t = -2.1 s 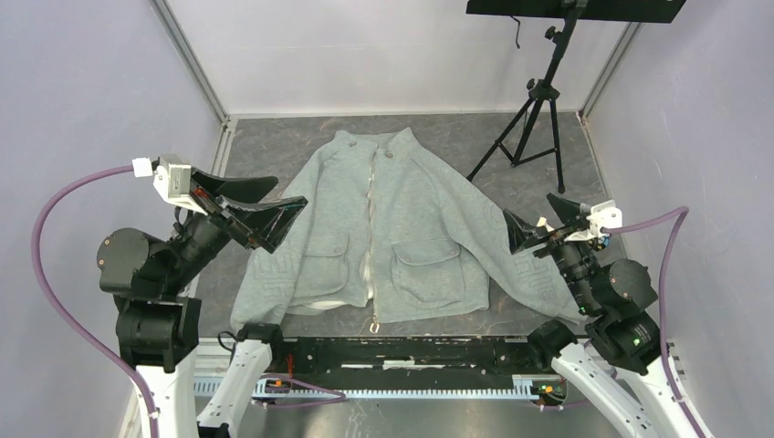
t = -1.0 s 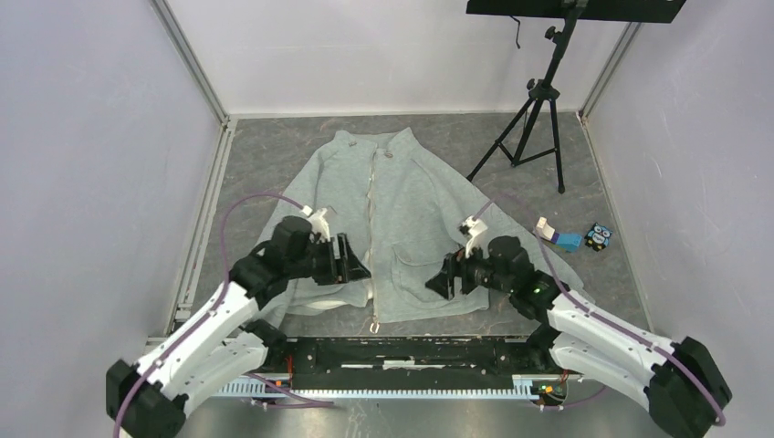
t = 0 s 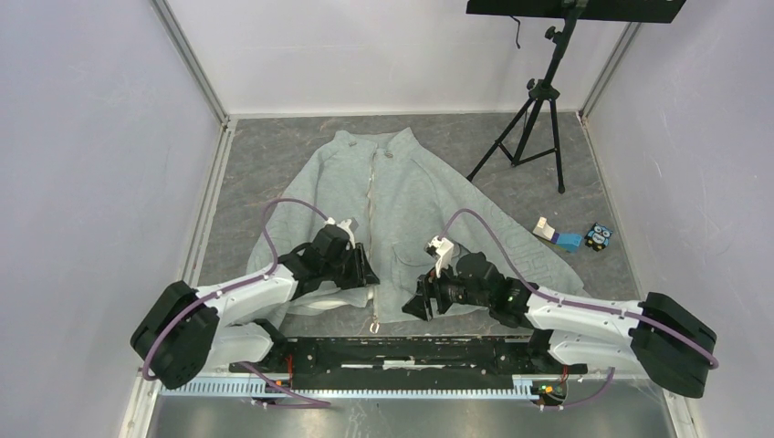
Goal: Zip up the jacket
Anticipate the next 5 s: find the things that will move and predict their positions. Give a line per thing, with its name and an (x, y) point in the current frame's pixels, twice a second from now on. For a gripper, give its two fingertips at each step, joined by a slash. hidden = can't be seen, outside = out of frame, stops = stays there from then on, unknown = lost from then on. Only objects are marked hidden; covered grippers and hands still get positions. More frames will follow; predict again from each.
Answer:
robot's left gripper: (371, 282)/(378, 281) (384, 278)/(384, 278) (387, 275)/(387, 275) (388, 274)/(388, 274) (388, 275)/(388, 275) (379, 286)/(391, 283) (385, 290)/(392, 288) stops
robot's right gripper: (403, 309)/(417, 294) (396, 315)/(407, 303) (386, 307)/(400, 297) (383, 303)/(398, 295) (386, 299)/(392, 295) (387, 298)/(387, 298) (386, 301)/(387, 300) (389, 302)/(390, 300) (393, 300)/(394, 298) stops

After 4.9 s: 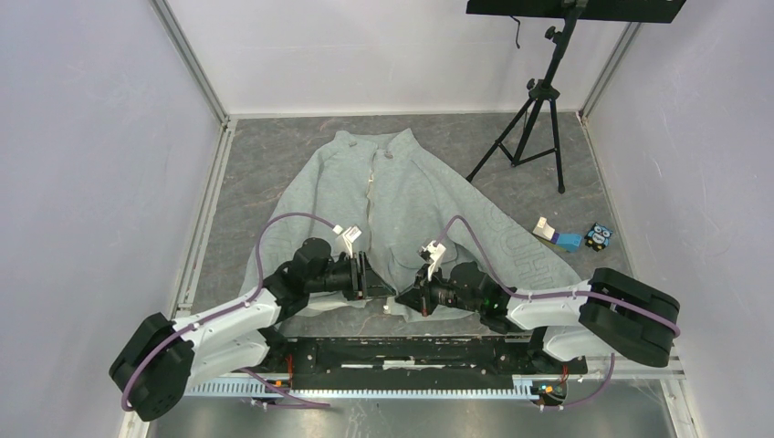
robot's left gripper: (388, 293)/(395, 291) (378, 295)/(394, 291) (388, 293)/(396, 291) (392, 293)/(392, 293) (392, 292)/(392, 292) (392, 292)/(392, 292) (391, 292)/(391, 292) (360, 283)/(375, 280) (354, 276)/(363, 275) (364, 279)/(364, 279) (385, 271)/(391, 271)

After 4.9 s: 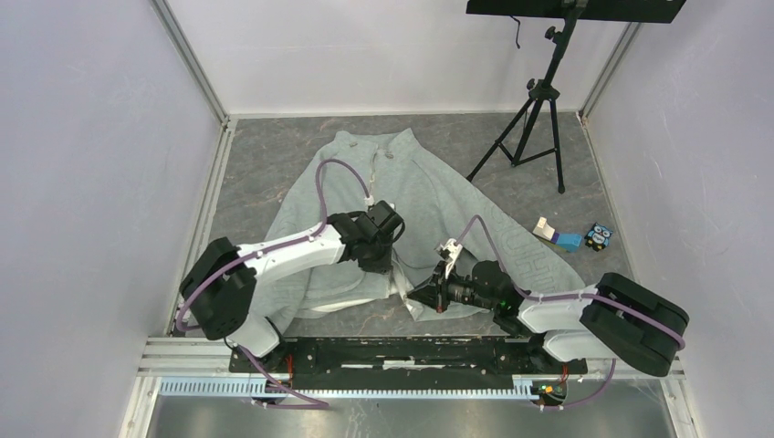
robot's left gripper: (386, 271)/(387, 271) (367, 282)/(385, 284) (369, 287)/(382, 289) (371, 280)/(388, 284) (373, 280)/(386, 283) (377, 281)/(378, 281) (372, 277)/(372, 277) (373, 273)/(373, 273) (374, 277)/(374, 277) (366, 296)/(377, 298) (374, 291)/(386, 289)
robot's right gripper: (409, 293)/(409, 293) (413, 290)/(413, 290) (414, 291)/(414, 291) (414, 290)/(414, 290) (414, 291)/(414, 291) (413, 293)/(413, 293) (402, 298)/(402, 298) (387, 299)/(387, 299) (389, 292)/(389, 292) (398, 294)/(398, 294) (405, 298)/(405, 298)

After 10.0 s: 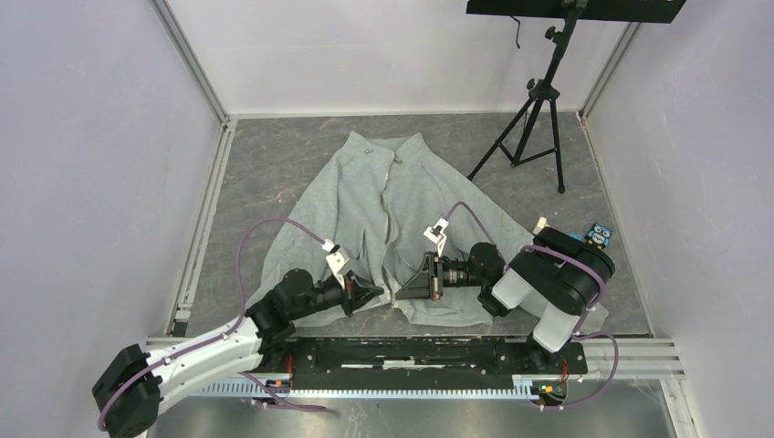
robot's left gripper: (383, 288)/(383, 288) (383, 288)/(383, 288) (383, 288)/(383, 288) (385, 296)/(385, 296) (387, 293)/(387, 293) (379, 289)/(385, 292) (380, 299)/(387, 298) (386, 298)/(386, 298) (386, 302)/(386, 302) (384, 311)/(384, 311) (383, 312)/(383, 312)
robot's right gripper: (395, 296)/(395, 296) (394, 294)/(394, 294) (395, 295)/(395, 295) (392, 292)/(392, 292) (391, 289)/(391, 289) (392, 288)/(392, 288) (392, 287)/(392, 287) (392, 287)/(392, 287) (393, 284)/(394, 281) (406, 282)/(420, 259) (406, 336)/(405, 302)

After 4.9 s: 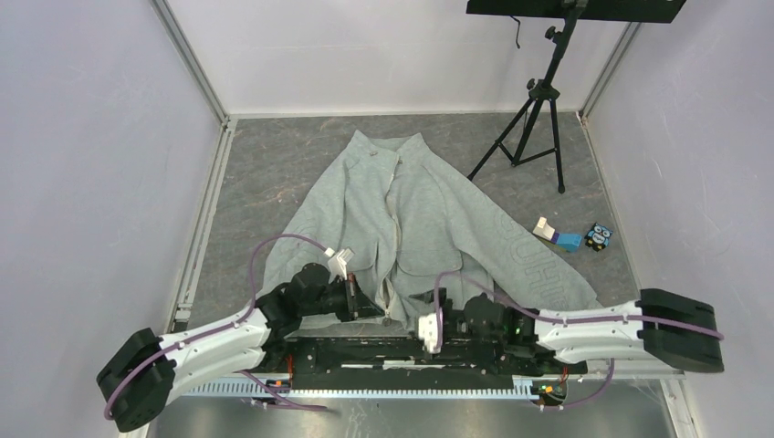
robot's right gripper: (409, 332)/(409, 298) (394, 328)/(395, 300) (383, 330)/(385, 302) (379, 326)/(383, 298) (383, 321)/(389, 294) (389, 318)/(393, 298) (391, 314)/(393, 306) (392, 312)/(392, 312) stops

